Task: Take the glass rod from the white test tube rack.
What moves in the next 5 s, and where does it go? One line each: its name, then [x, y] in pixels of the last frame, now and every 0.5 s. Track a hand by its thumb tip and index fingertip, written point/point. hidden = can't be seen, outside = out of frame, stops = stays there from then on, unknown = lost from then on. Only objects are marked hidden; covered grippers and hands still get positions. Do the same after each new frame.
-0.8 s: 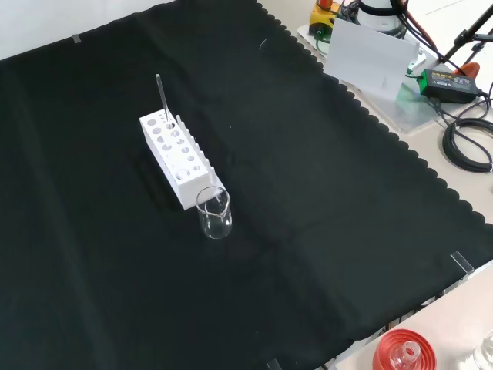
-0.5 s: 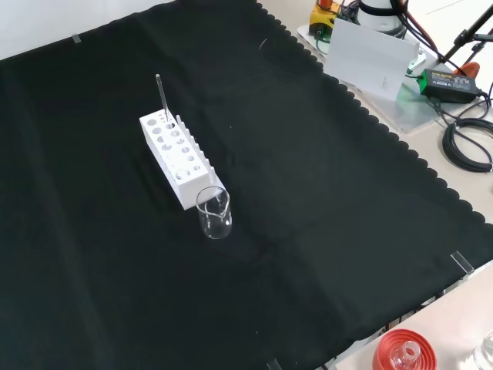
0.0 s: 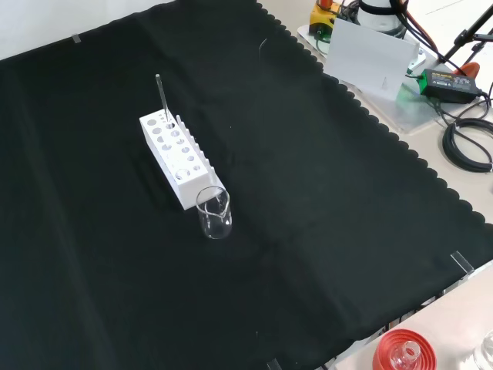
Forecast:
white five-fingered robot hand: outside outside outside outside outside outside outside outside [176, 35]/[115, 29] [178, 48]/[119, 44] [181, 64]/[125, 62]

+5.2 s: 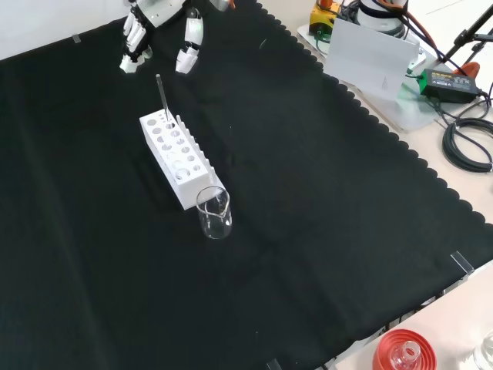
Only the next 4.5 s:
glass rod: [165, 110] [165, 110] [165, 110] [165, 110] [164, 110] [160, 110] [159, 106] [156, 79] [158, 65] [160, 52]
white five-fingered robot hand: [182, 70]/[127, 69] [186, 80]/[136, 81] [187, 86]/[145, 90] [182, 88]/[151, 93] [170, 90]/[152, 95] [157, 92]/[147, 95] [155, 87]/[145, 91] [155, 54]/[143, 57] [159, 34]/[148, 36] [164, 13]/[153, 15]

